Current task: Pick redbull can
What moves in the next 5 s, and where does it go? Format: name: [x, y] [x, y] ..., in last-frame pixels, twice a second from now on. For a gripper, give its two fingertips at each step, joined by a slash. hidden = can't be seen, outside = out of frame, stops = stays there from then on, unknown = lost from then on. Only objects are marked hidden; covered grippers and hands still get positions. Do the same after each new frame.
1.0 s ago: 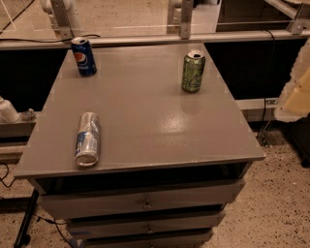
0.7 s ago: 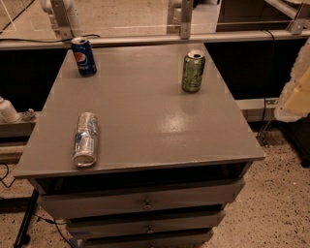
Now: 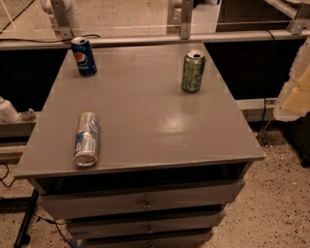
robot gripper: [277, 118]/[282, 0] [277, 118]/[282, 0] [277, 118]/[282, 0] [273, 121]/[269, 1] [269, 124]/[255, 3] [263, 127]/[242, 5] [255, 130]/[230, 7] [249, 132]/[219, 8] [246, 132]/[211, 8] [235, 122]/[197, 6] [203, 93]/[156, 0]

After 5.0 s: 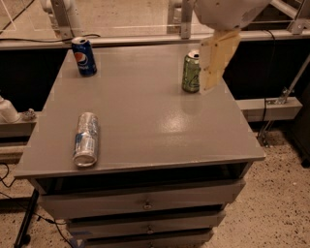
silver and blue Red Bull can: [86, 139] [86, 139] [86, 139] [86, 139] [86, 139] [86, 139] [86, 139] [87, 140] [91, 140] [92, 131] [90, 107]
robot gripper: [203, 93]/[156, 0] [185, 91]/[125, 13] [175, 101]/[105, 42] [161, 108]/[85, 68] [152, 115]/[76, 87] [144, 121]/[70, 102] [138, 126]/[67, 112] [128, 130]/[69, 121] [112, 132]/[84, 127] [110, 120]/[90, 115] [111, 97]/[93, 93]

